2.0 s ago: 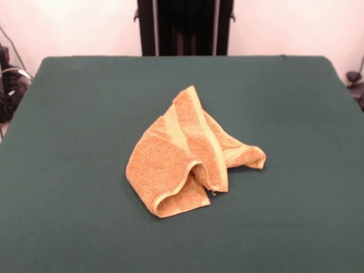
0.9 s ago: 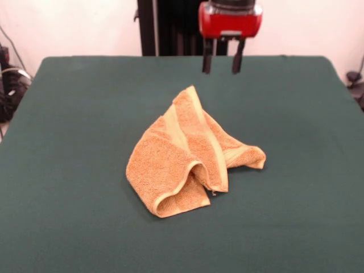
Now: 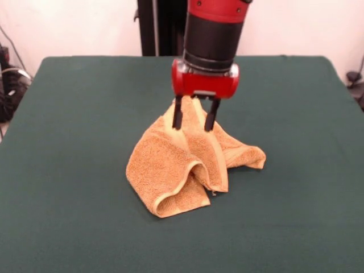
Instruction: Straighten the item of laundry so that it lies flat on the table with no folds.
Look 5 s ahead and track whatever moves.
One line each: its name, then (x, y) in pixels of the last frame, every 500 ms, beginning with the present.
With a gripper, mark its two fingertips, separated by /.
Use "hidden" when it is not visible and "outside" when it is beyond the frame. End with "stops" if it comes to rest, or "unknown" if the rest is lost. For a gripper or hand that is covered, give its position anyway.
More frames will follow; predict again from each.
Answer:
gripper: (207, 132)/(184, 131) (187, 158)/(162, 155) (177, 167)/(151, 163) (181, 157)/(156, 149) (206, 165)/(183, 154) (206, 179)/(186, 168) (198, 184)/(178, 173) (193, 179)/(172, 166) (193, 148)/(170, 133) (196, 137)/(171, 122) (198, 139)/(174, 124)

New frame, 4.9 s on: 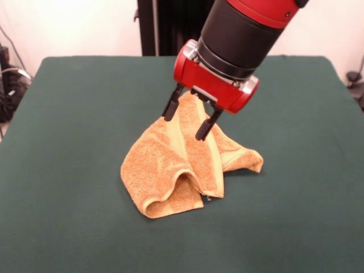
orange towel: (181, 159) (181, 159) (181, 159) (181, 159) (181, 159) (181, 159) (181, 159) (182, 157) (182, 156) (182, 155) (176, 149)
gripper: (197, 139)/(173, 124) (198, 150)/(174, 136) (197, 174)/(172, 160) (198, 184)/(172, 170) (193, 189)/(167, 175) (188, 196)/(165, 184) (185, 196)/(163, 184) (184, 183)/(164, 171) (177, 169)/(170, 165) (172, 166)/(172, 166) (161, 148)/(161, 148)

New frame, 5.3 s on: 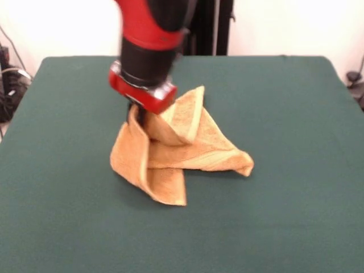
orange towel: (172, 146) (164, 135) (159, 132) (158, 130) (164, 131) (205, 122) (237, 113) (239, 111) (236, 112) (233, 111) (230, 110)
gripper: (136, 128)/(136, 128) (97, 123)/(97, 123) (92, 131)/(92, 131) (94, 132)/(94, 132) (101, 131)/(101, 131) (174, 109)/(174, 109) (200, 85)/(200, 85) (197, 86)/(197, 86) (195, 87)/(195, 87) (181, 87)/(180, 90) (176, 77)/(170, 93)

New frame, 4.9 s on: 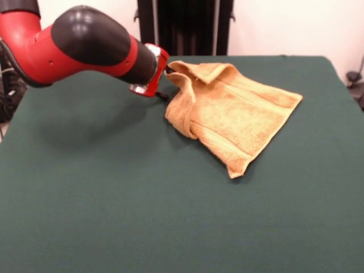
orange towel: (230, 110) (229, 110) (226, 110) (221, 109) (216, 108) (216, 108) (216, 108) (216, 108) (220, 108) stops
gripper: (176, 77)/(170, 93) (171, 79)/(164, 95) (166, 80)/(159, 96) (144, 85)/(137, 101) (96, 95)/(87, 109) (48, 101)/(35, 113) (75, 89)/(60, 101) (120, 95)/(103, 105) (180, 105)/(164, 112) (216, 93)/(200, 99) (206, 90)/(190, 94)

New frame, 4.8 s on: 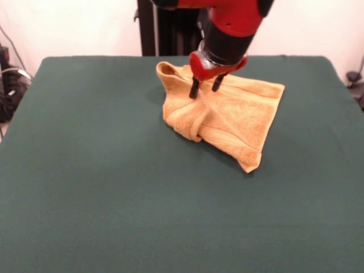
orange towel: (221, 109) (220, 109) (220, 109) (220, 109) (222, 109) (217, 110) (204, 112) (200, 113) (198, 114) (187, 118) (179, 124)
gripper: (215, 91)/(199, 97) (202, 89)/(186, 93) (195, 92)/(179, 95) (197, 108)/(182, 112) (190, 117)/(190, 117) (177, 119)/(177, 119) (140, 118)/(140, 118) (130, 118)/(130, 118) (132, 122)/(132, 122) (120, 129)/(120, 129) (112, 143)/(112, 143)

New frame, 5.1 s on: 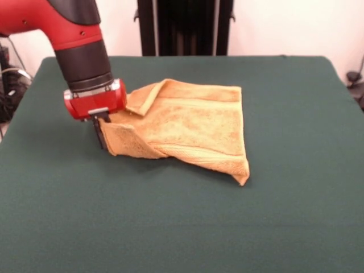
orange towel: (177, 125) (183, 126) (191, 126) (195, 125) (196, 125) (194, 123) (189, 127) (171, 137) (167, 140) (161, 150) (158, 158)
gripper: (113, 146)/(113, 146) (125, 155)/(125, 155) (142, 159)/(142, 159) (151, 159)/(151, 159) (156, 155)/(156, 155) (158, 142)/(158, 142) (136, 132)/(136, 132) (106, 130)/(106, 130) (104, 131)/(104, 131) (94, 126)/(94, 126) (93, 124)/(93, 124)

